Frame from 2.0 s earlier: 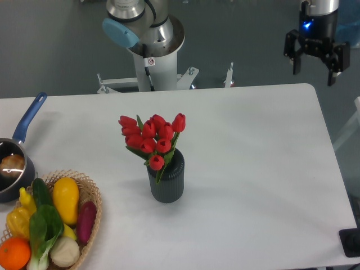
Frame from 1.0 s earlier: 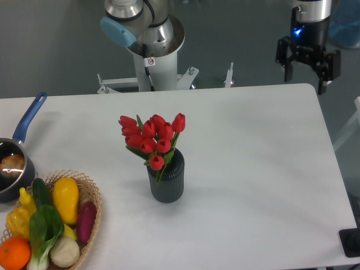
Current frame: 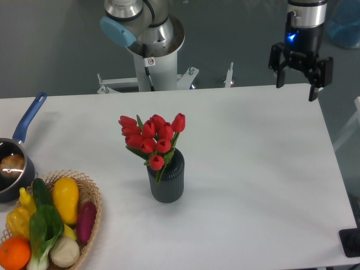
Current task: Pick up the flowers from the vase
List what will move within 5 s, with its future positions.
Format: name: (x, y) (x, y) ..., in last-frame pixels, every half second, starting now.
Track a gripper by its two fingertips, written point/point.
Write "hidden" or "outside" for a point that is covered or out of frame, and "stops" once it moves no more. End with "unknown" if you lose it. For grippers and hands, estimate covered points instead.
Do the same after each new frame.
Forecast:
gripper: (310, 100)/(280, 88) (306, 103)/(276, 91) (295, 114)/(263, 102) (275, 130)/(244, 115) (243, 151)/(216, 133) (219, 155)/(194, 135) (203, 156)/(177, 134) (196, 156)/(171, 134) (179, 159)/(155, 135) (174, 162)/(151, 137) (171, 163)/(149, 139)

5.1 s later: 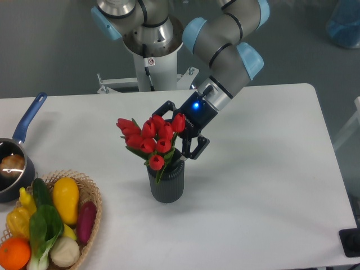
red tulip bouquet: (155, 144) (155, 145) (154, 144) (152, 143) (154, 144) (156, 145) (157, 144) (157, 140) (163, 132) (172, 120) (183, 108)
gripper: (171, 163)/(149, 139) (168, 163)/(150, 143) (165, 162)/(151, 147) (164, 161)/(152, 147) (166, 160)/(154, 148) (168, 159)/(156, 146) (166, 156)/(157, 146) (165, 152)/(155, 143) (171, 147)/(160, 137) (180, 138)/(168, 128) (188, 129)/(176, 119)

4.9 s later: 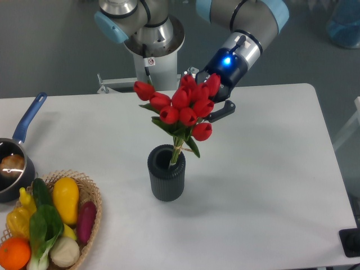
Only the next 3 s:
red tulip bouquet: (182, 109) (192, 100) (203, 91) (213, 85) (226, 82) (236, 91) (236, 102)
gripper: (188, 130)/(175, 120) (196, 121)/(183, 112) (205, 114)/(191, 105) (212, 107)/(198, 98) (224, 105)/(210, 95) (239, 115)/(223, 107) (245, 128)/(230, 121)

